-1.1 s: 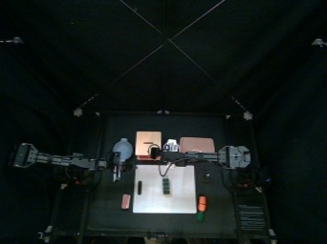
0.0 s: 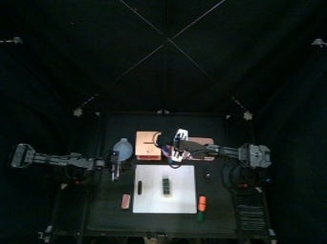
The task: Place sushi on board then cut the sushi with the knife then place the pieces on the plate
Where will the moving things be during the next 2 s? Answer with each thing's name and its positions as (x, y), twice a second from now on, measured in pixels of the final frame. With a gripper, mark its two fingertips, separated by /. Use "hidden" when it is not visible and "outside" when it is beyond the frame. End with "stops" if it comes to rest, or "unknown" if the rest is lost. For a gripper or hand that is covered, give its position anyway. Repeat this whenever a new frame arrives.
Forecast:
red plastic knife: (168, 152) (170, 154) (172, 156) (171, 169) (170, 172)
robot's left gripper: (135, 168)/(135, 168) (133, 166)/(133, 166) (134, 165)/(133, 165) (138, 160)/(137, 171) (147, 164)/(145, 176)
robot's right gripper: (178, 146)/(178, 145) (183, 149)/(183, 148) (184, 157)/(184, 156) (183, 171)/(183, 169) (182, 173)/(182, 172)

